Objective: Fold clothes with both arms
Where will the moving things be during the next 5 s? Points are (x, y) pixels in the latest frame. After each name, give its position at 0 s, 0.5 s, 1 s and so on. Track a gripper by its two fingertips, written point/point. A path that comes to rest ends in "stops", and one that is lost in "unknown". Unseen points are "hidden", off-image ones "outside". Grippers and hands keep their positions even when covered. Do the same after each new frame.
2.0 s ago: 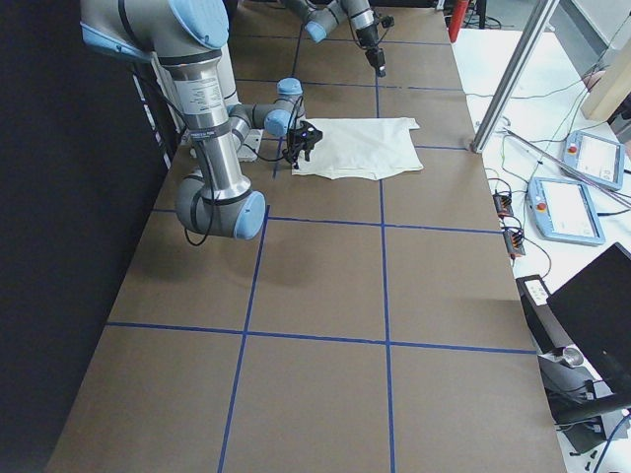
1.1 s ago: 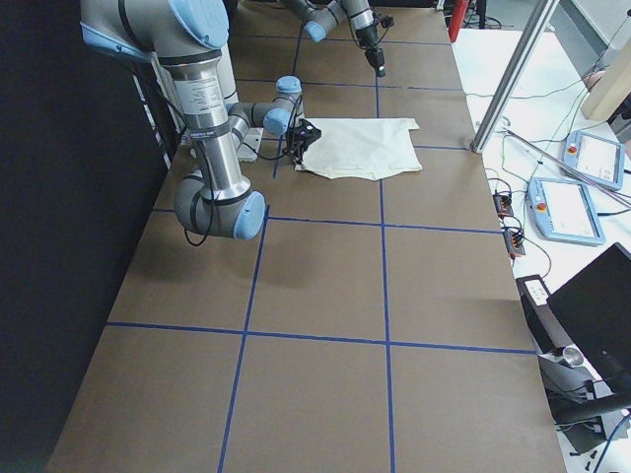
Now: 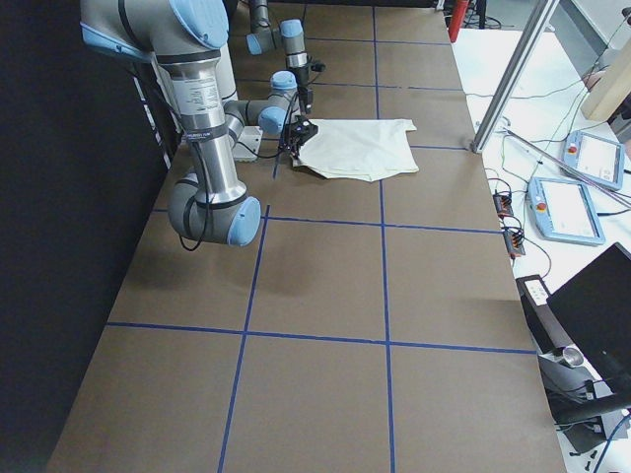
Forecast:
cream shirt: (357, 149) (357, 149) (357, 149) (357, 148) (355, 147) (355, 146) (361, 148) (367, 149) (372, 149) stops
robot's left gripper: (303, 112)/(308, 114) (290, 118)/(294, 121) (288, 121)/(291, 123) (290, 123)/(290, 123) (287, 103)/(287, 103) (321, 94)/(321, 94) (356, 100)/(356, 100) (379, 108)/(380, 108) (400, 111)/(402, 112) (399, 94)/(407, 96) (396, 84)/(405, 85)
robot's right gripper: (297, 158)/(296, 158) (297, 158)/(296, 158) (297, 158)/(296, 158) (296, 158)/(295, 158) (290, 144)/(289, 144) (319, 132)/(318, 133) (358, 141)/(357, 141) (376, 150)/(376, 150) (397, 151)/(392, 155) (398, 137)/(386, 150) (371, 144)/(370, 146)

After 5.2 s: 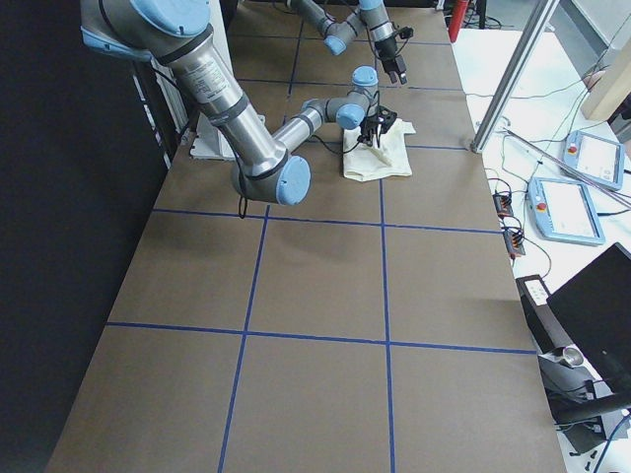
robot's left gripper: (396, 83)/(405, 84) (395, 83)/(404, 84) (395, 84)/(403, 85) (386, 104)/(395, 106) (375, 129)/(378, 132) (369, 144)/(369, 144) (392, 139)/(392, 139) (414, 121)/(414, 121) (385, 124)/(385, 124) (373, 134)/(373, 134) (396, 117)/(396, 117)
robot's right gripper: (370, 146)/(370, 146) (386, 153)/(386, 153) (420, 160)/(420, 160) (431, 165)/(431, 165) (428, 175)/(428, 175) (427, 177)/(427, 177) (426, 177)/(426, 177) (425, 177)/(425, 177) (417, 186)/(417, 186) stops

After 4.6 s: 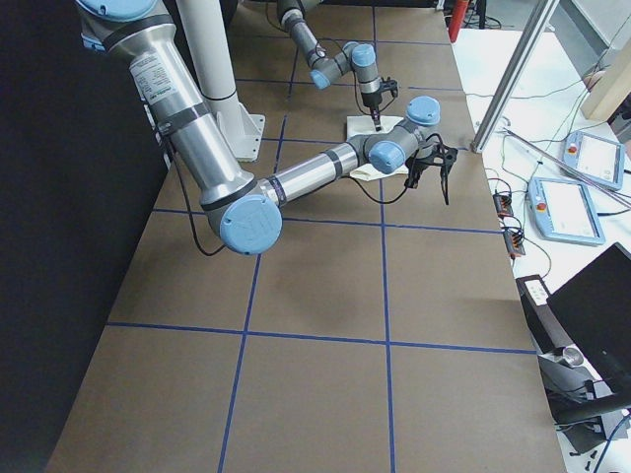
robot's left gripper: (379, 131)/(379, 131) (396, 115)/(396, 115) (405, 96)/(405, 96) (407, 46)/(407, 46) (396, 5)/(395, 7) outside outside stops
robot's right gripper: (414, 186)/(414, 186) (413, 186)/(413, 186) (416, 187)/(416, 187) (428, 221)/(428, 221) (422, 279)/(422, 279) (373, 296)/(373, 315) (357, 294)/(354, 328) (350, 291)/(347, 325) (351, 288)/(348, 322) stops

